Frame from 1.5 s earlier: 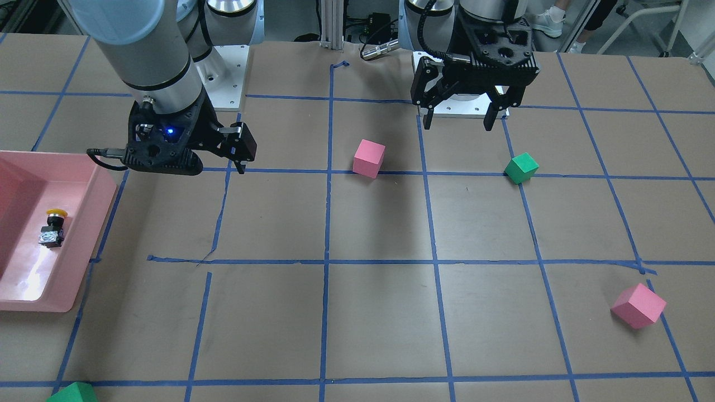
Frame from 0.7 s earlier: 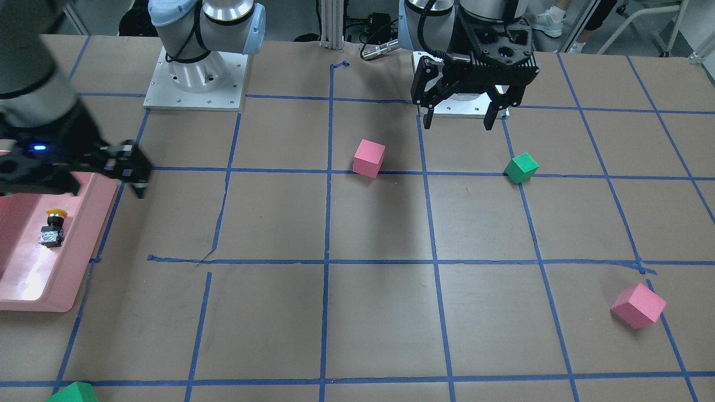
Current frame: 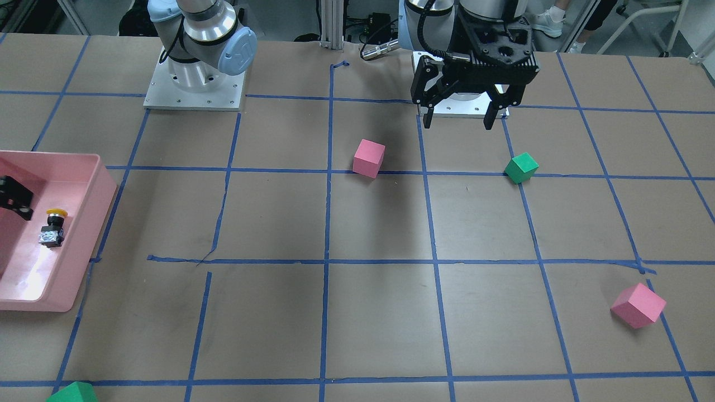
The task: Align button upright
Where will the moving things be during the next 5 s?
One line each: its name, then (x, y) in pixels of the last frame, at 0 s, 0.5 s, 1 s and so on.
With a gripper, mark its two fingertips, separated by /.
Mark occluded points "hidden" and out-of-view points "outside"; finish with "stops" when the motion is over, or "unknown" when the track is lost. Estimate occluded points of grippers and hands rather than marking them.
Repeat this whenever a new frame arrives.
robot's right gripper: (28, 215)/outside (77, 223)/(33, 227) (72, 220)/(29, 224) (71, 216)/(29, 219) (86, 216)/(49, 220) (67, 220)/(54, 222) (10, 202)/(10, 202) (19, 209)/(11, 211) (60, 209)/(20, 218) (72, 222)/(32, 229) (85, 223)/(54, 228)

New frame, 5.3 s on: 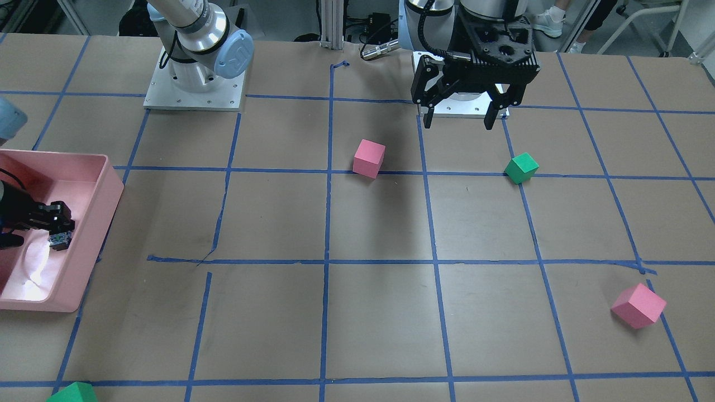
yellow-capped push button: (61, 231) (29, 222) (42, 226) (149, 252) (256, 279) (335, 297) (341, 294) (347, 291) stops
robot's left gripper: (483, 126)/(427, 126) (483, 126)/(427, 126) (483, 126)/(427, 126) (483, 126)/(427, 126) (483, 126)/(427, 126) (483, 130)/(426, 129) (476, 140)/(421, 140) (452, 172)/(403, 173) (408, 210)/(364, 212) (383, 241)/(341, 245) (370, 264)/(329, 268)
robot's right gripper: (74, 226)/(56, 229) (39, 220)/(24, 222) (54, 218)/(36, 218) (212, 264)/(195, 264) (330, 286)/(315, 285) (352, 284)/(337, 283) (348, 271)/(306, 270) (226, 233)/(176, 233) (179, 153)/(124, 152) (175, 150)/(121, 148) (160, 166)/(106, 155)

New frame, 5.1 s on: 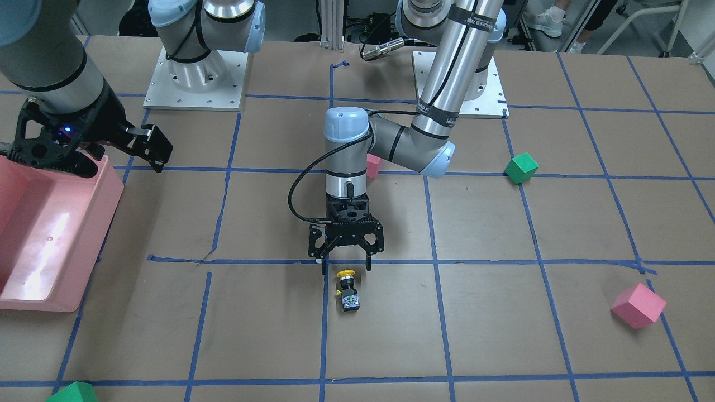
yellow-capped push button: (349, 290) (349, 290) (349, 290) (349, 290) (349, 290) (342, 280) (335, 267) (331, 252) (329, 244) (326, 245) (323, 247)
robot's left gripper: (367, 269)/(327, 273) (365, 274)/(325, 277) (364, 272)/(329, 274) (360, 278)/(326, 279) (356, 279)/(332, 280) (351, 282)/(333, 283) (342, 266)/(323, 268) (332, 232)/(315, 236) (329, 221)/(314, 228) (324, 228)/(310, 236) (328, 233)/(313, 242)
robot's right gripper: (160, 167)/(105, 156) (169, 169)/(116, 159) (172, 157)/(116, 152) (201, 136)/(145, 137) (206, 137)/(151, 139) (205, 133)/(150, 134) stops

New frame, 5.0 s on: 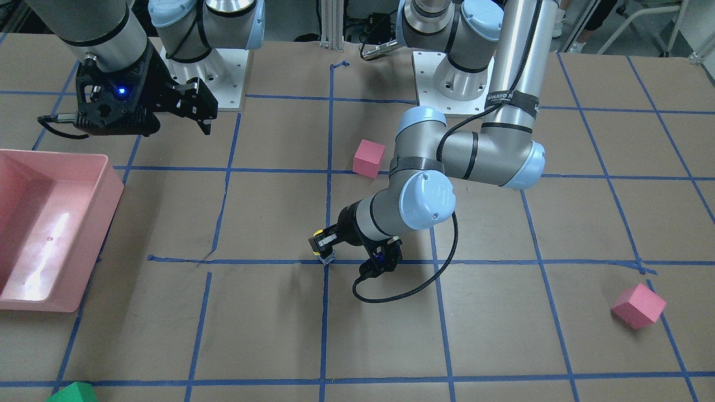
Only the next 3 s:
robot's left gripper: (328, 233)/(313, 242) (342, 226)/(310, 245) (373, 197)/(332, 210) (435, 147)/(383, 141) (485, 126)/(429, 122) (494, 131)/(436, 128) (517, 133)/(460, 133)

